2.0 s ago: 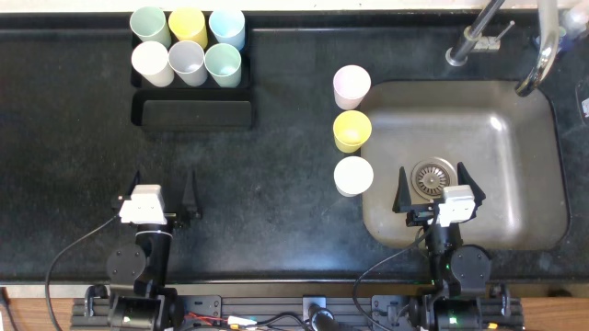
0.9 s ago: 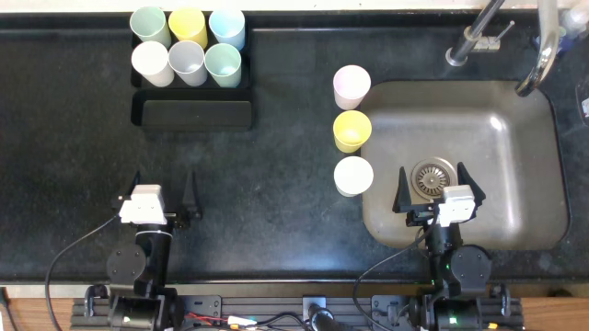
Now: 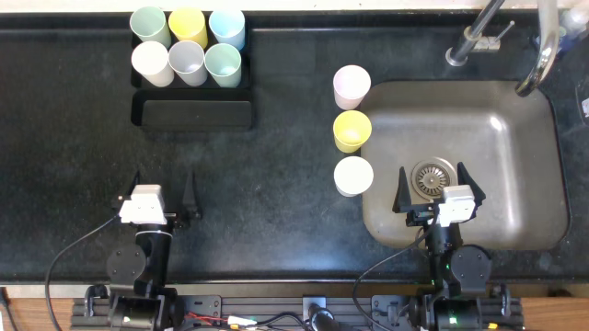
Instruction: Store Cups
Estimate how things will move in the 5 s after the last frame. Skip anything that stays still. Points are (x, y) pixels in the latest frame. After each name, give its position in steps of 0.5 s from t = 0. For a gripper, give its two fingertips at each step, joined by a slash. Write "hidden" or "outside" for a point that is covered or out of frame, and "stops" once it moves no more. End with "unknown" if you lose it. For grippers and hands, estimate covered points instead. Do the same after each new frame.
pink cup: (352, 86) (352, 86) (352, 86) (352, 86) (352, 86) (341, 82) (314, 69) (201, 63) (145, 85) (148, 92) (154, 103)
robot's left gripper: (141, 171)/(190, 171) (176, 149)/(219, 160) (279, 18)/(325, 21) (300, 65)/(343, 61) (300, 78)/(341, 73) (309, 86)/(341, 82) (321, 80)/(321, 80) (122, 40)/(122, 39) (128, 100)/(128, 100) (134, 109)/(134, 109) (140, 119)/(140, 119)

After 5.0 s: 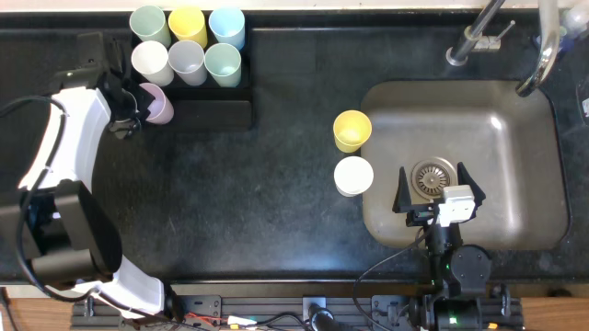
yellow cup: (352, 131) (352, 131) (352, 131) (352, 131) (352, 131) (349, 129) (326, 122) (241, 105) (190, 94) (190, 96) (190, 100)
robot's left gripper: (140, 119)/(140, 119) (126, 137)/(151, 102) (197, 63)/(240, 43) (309, 95)/(354, 89) (311, 129)/(353, 120) (320, 137)/(340, 131) (312, 127)/(312, 127) (188, 111)/(188, 111) (177, 108)/(177, 108) (179, 112)/(179, 111) (172, 122)/(188, 103)

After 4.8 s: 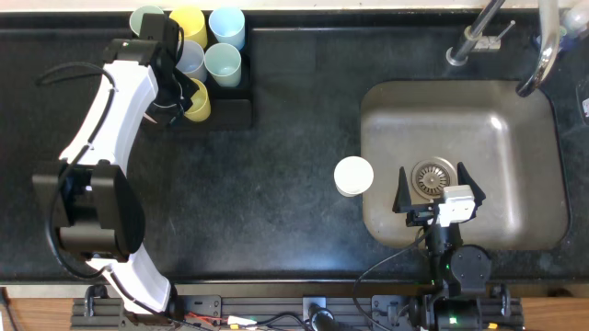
robot's left gripper: (180, 113)/(180, 113) (163, 128)/(191, 94) (124, 154)/(173, 133) (148, 161)/(196, 163) (144, 171)/(192, 172) stops
robot's right gripper: (406, 169)/(459, 165) (406, 169)/(459, 165) (406, 169)/(459, 165) (406, 169)/(459, 165) (406, 169)/(459, 165) (406, 169)/(459, 165) (406, 169)/(459, 165) (404, 171)/(458, 165) (389, 169)/(439, 156) (366, 177)/(405, 153) (369, 169)/(384, 158)

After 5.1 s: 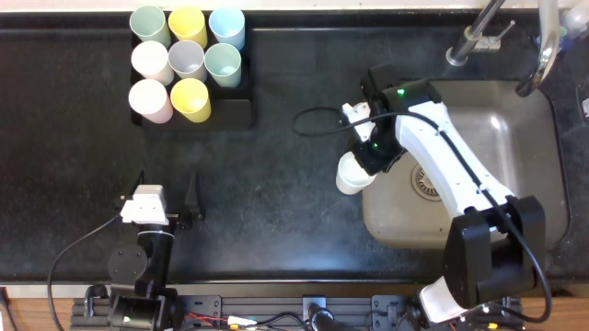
white cup: (355, 173) (280, 109) (248, 88) (243, 96) (238, 104) (234, 106) (230, 104) stops
robot's right gripper: (373, 166)/(374, 165) (316, 87)/(316, 87) (256, 86)/(257, 86) (254, 93)/(254, 93) (253, 93)/(253, 93) (245, 106)/(262, 87) (235, 100)/(265, 67) (321, 37)/(379, 9) (435, 119)/(501, 125) (456, 147)/(516, 162) (432, 160)/(486, 171)

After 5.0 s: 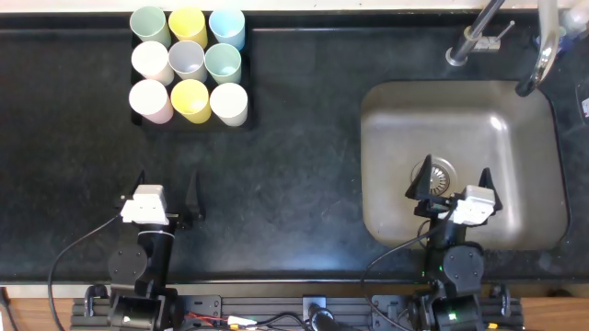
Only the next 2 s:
robot's right gripper: (432, 160)/(486, 171) (433, 163)/(486, 175) (426, 164)/(478, 171) (416, 166)/(468, 168) (416, 166)/(468, 168)

